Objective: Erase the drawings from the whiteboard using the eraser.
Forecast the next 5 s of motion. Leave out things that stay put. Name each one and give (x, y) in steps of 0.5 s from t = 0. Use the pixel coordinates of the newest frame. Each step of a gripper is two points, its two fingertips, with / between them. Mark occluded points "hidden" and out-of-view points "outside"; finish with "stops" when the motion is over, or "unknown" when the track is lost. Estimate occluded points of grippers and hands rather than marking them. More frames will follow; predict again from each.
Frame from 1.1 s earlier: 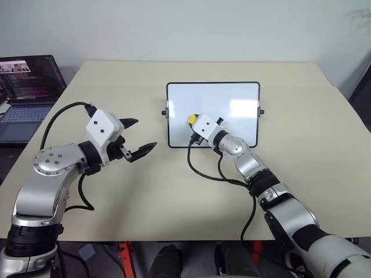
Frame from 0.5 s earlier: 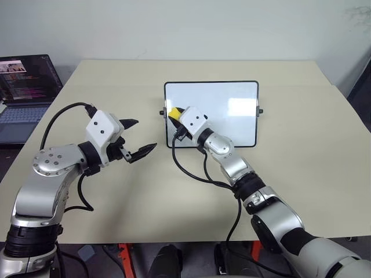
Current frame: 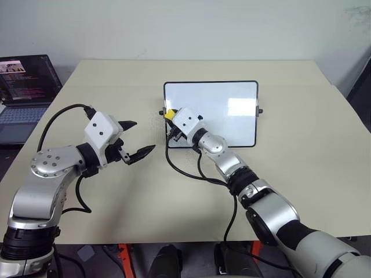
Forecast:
yellow and black eraser: (172, 118) (174, 122) (175, 127) (180, 127) (195, 131) (207, 134) (241, 119) (276, 136) (279, 144) (274, 150) (273, 151)
left gripper: (137, 123)/(155, 145) (137, 122)/(155, 145) (137, 122)/(155, 145) (138, 122)/(156, 145) (142, 121)/(159, 144) (149, 119)/(167, 142) (174, 119)/(191, 142) (188, 133)/(202, 159) (185, 136)/(197, 163) stops
right gripper: (165, 118)/(174, 109) (167, 123)/(176, 114) (169, 129)/(178, 120) (174, 129)/(183, 120) (188, 132)/(198, 124) (199, 133)/(210, 125) (232, 118)/(245, 111) (269, 135)/(282, 132) (272, 143)/(286, 141) (267, 148)/(283, 146) (263, 145)/(286, 143)

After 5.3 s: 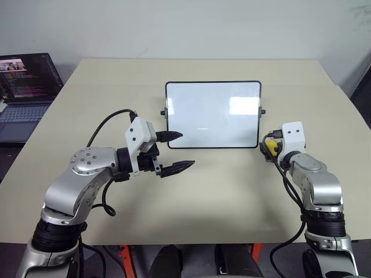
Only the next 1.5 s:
left gripper: (183, 135)/(195, 161) (151, 131)/(173, 144) (134, 153)/(160, 158) (130, 163)/(157, 165)
right gripper: (260, 143)/(288, 142) (273, 140)/(303, 140) (277, 160)/(307, 162) (274, 165)/(304, 166)

